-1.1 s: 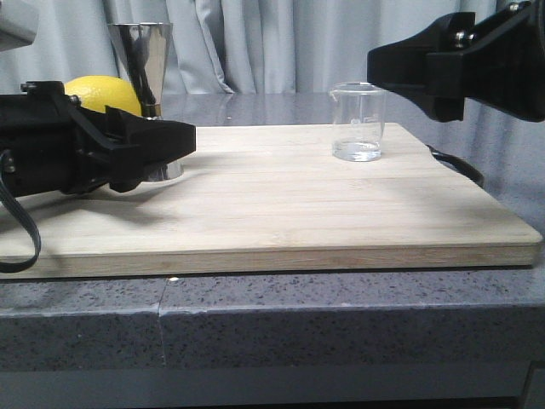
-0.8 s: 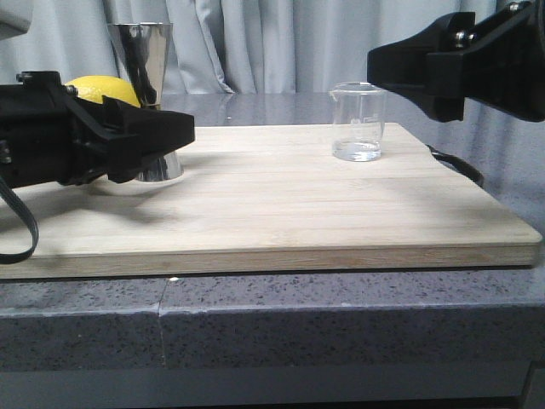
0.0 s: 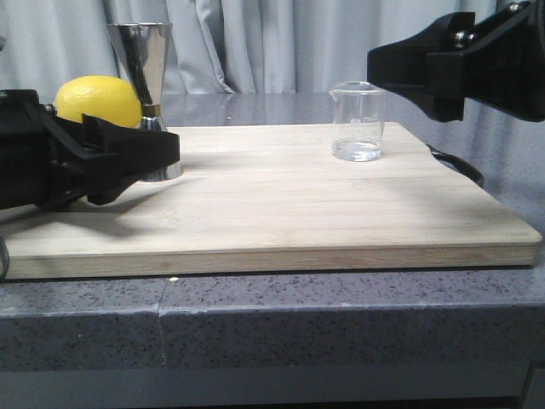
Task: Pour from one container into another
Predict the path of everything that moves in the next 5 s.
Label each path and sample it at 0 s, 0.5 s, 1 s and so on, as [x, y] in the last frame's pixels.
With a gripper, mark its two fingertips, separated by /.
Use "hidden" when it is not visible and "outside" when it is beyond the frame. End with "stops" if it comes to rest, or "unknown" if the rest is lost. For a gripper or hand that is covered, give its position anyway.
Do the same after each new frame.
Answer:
robot's left gripper: [147, 147]/[174, 150] [134, 96]/[162, 98] [104, 73]/[131, 72] outside outside stops
robot's right gripper: [380, 58]/[441, 45] [380, 58]/[441, 45] [381, 53]/[442, 40] outside outside outside stops

